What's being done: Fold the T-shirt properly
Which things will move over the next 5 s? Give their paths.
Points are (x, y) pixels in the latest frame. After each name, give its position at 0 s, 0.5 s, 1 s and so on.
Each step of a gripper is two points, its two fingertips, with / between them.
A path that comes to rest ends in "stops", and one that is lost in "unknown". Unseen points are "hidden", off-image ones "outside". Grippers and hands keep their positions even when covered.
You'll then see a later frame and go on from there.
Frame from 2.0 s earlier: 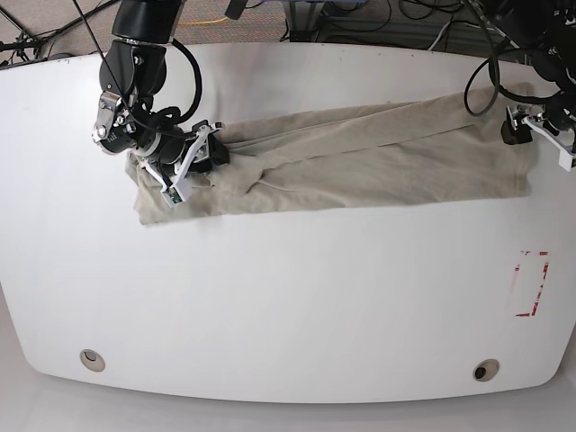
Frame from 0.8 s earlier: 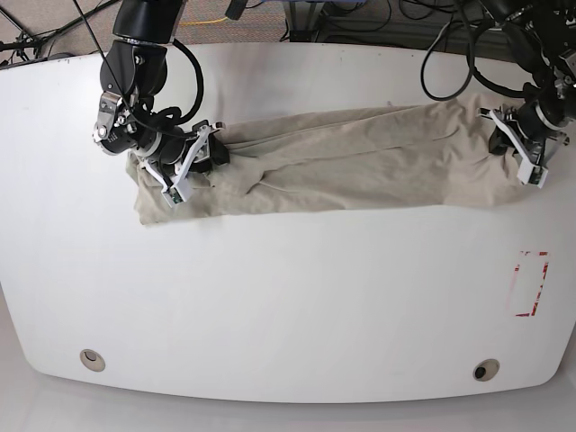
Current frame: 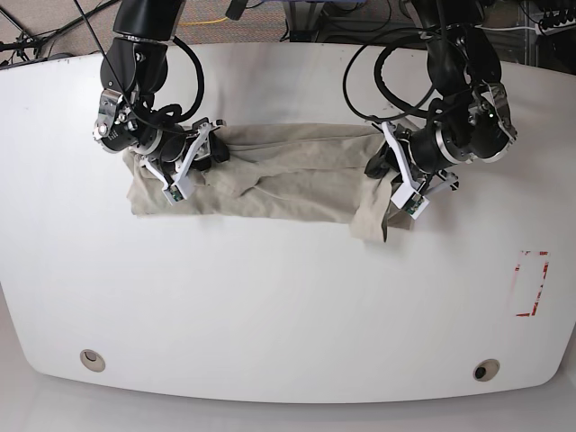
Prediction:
robot's left gripper: (374, 189)/(371, 186) (348, 193)/(345, 190) (339, 196)/(326, 187) (297, 218)/(270, 187) (407, 208)/(377, 185) (465, 181)/(435, 163) (477, 167)/(447, 151) (476, 170)/(445, 154) (453, 185)/(423, 165) (401, 212)/(373, 191) (388, 194)/(362, 178)
robot's right gripper: (224, 163)/(209, 168) (224, 162)/(209, 168) (223, 163)/(209, 169) (223, 163)/(209, 169) (226, 194)/(204, 205) (317, 197)/(293, 221) (380, 176)/(363, 201) (310, 174)/(293, 198) (264, 192)/(244, 216) (179, 208)/(153, 220) (125, 188)/(101, 187)

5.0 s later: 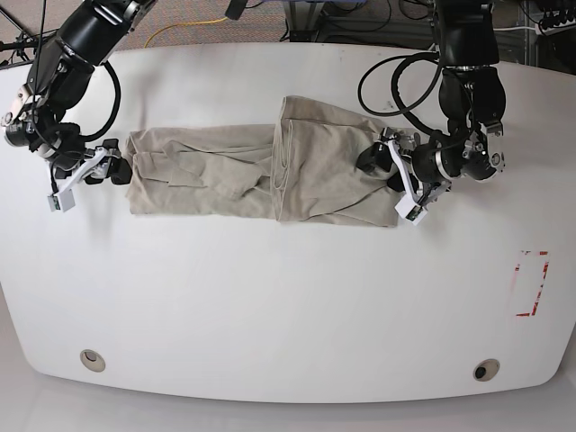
beige T-shirt: (277, 169) (275, 168) (278, 169) (278, 171) (276, 174) (279, 173) (290, 166) (299, 160) stops
robot's left gripper: (388, 194)/(362, 178) (386, 194)/(362, 180) (378, 186)/(371, 182) (383, 186)/(377, 182) (381, 185)/(376, 181) (351, 178)/(346, 175) (347, 178)/(342, 175) (347, 178)/(342, 175) (378, 213)/(349, 195) (494, 227)/(462, 215) (514, 203)/(482, 192)
robot's right gripper: (125, 188)/(101, 187) (135, 174)/(114, 170) (176, 185)/(156, 182) (166, 187)/(163, 187) (149, 214)/(145, 215) (227, 215)/(224, 217) (295, 191)/(277, 207) (341, 151)/(323, 176) (279, 173)/(258, 194) (278, 168)/(257, 189) (329, 150)/(312, 172)

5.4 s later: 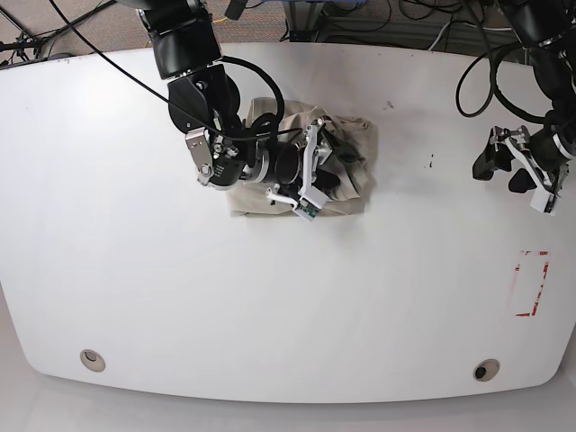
beige T-shirt: (302, 159) (302, 159) (302, 159) (304, 159) (307, 160) (314, 161) (319, 162) stops
robot's left gripper: (512, 199)/(480, 188) (510, 190)/(479, 179) (503, 182)/(472, 171) (501, 181)/(470, 171) (489, 175)/(459, 163) (477, 174)/(446, 161) (476, 175)/(446, 161) (472, 180)/(442, 165) (463, 178)/(433, 162) stops
robot's right gripper: (354, 164)/(337, 184) (356, 193)/(337, 214) (356, 188)/(337, 209) (355, 187)/(350, 193) (350, 216)/(348, 218) (376, 219)/(375, 220) (389, 192)/(361, 215) (372, 122)/(349, 160) (347, 124)/(331, 155) (351, 120)/(340, 141) (354, 129)/(353, 132)

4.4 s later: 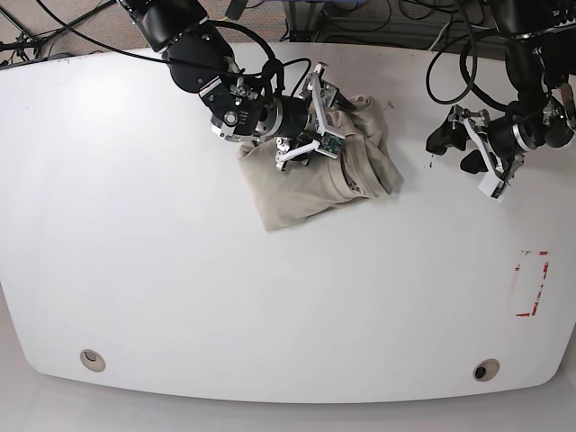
beige T-shirt: (320, 162) (320, 161) (322, 159) (325, 156) (328, 152) (333, 146) (341, 137) (349, 129) (349, 127) (349, 124) (346, 142)
robot's left gripper: (463, 178)/(433, 162) (463, 176)/(433, 160) (463, 176)/(433, 160) (463, 176)/(433, 160) (463, 176)/(433, 160) (463, 177)/(433, 161) (463, 178)/(433, 162) (449, 195)/(417, 173) (385, 160)/(360, 132) (379, 133)/(361, 112) (372, 148)/(357, 128)
robot's right gripper: (352, 115)/(338, 144) (354, 130)/(353, 133) (361, 131)/(360, 134) (367, 123)/(361, 137) (371, 128)/(371, 130) (388, 116)/(387, 118) (380, 78)/(376, 93) (376, 108)/(368, 130) (325, 176)/(313, 195) (332, 177)/(320, 193) (320, 172)/(308, 188)

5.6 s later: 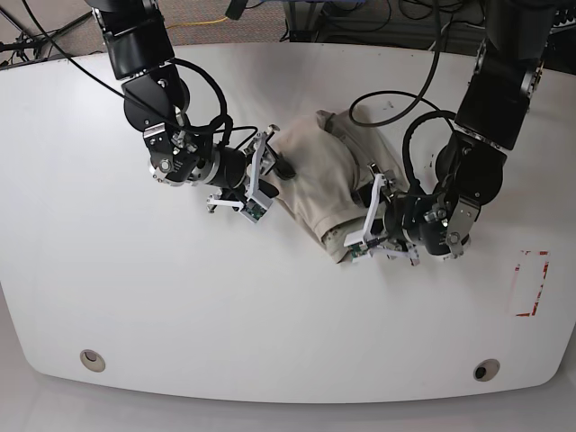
robot's left gripper: (362, 227)/(351, 203) (397, 258)/(381, 232) (409, 174)/(391, 153) (382, 152)/(364, 133) (380, 144)/(363, 123) (376, 144)/(359, 123) (376, 145)/(358, 124) (376, 145)/(359, 124) (376, 145)/(359, 124) (376, 144)/(358, 123) (378, 151)/(360, 129)
robot's right gripper: (292, 178)/(278, 193) (290, 184)/(276, 201) (326, 187)/(311, 205) (355, 224)/(341, 240) (368, 228)/(355, 243) (380, 219)/(367, 235) (373, 238)/(371, 240) (391, 239)/(372, 260) (372, 232)/(366, 238) (388, 257)/(385, 260) (385, 275)/(362, 294)

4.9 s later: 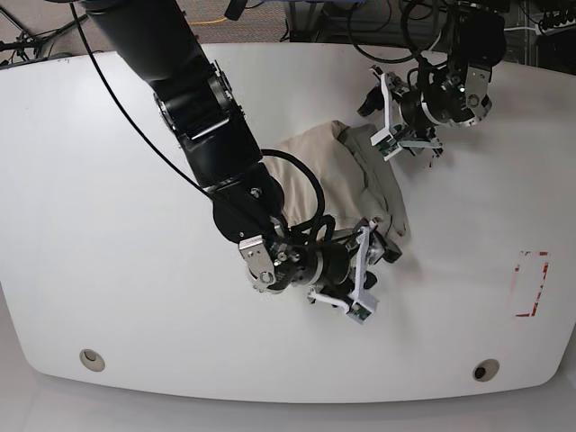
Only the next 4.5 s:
beige T-shirt: (336, 192) (336, 192) (336, 192) (339, 191) (346, 194) (359, 198) (359, 198) (374, 211) (436, 204) (540, 175)
robot's left gripper: (379, 144)/(361, 123) (403, 190)/(382, 169) (368, 218)/(343, 200) (378, 195)/(354, 182) (395, 197)/(373, 187) (429, 213)/(407, 201) (411, 248)/(379, 232) (371, 218)/(331, 203) (456, 220)/(421, 207) (574, 177)/(544, 163)
robot's right gripper: (393, 257)/(373, 275) (313, 278)/(288, 296) (282, 199)/(260, 213) (297, 182)/(281, 194) (312, 164)/(298, 176) (314, 171)/(300, 183) (282, 194)/(266, 206) (271, 198)/(256, 209) (254, 207)/(237, 218) (257, 204)/(240, 215)

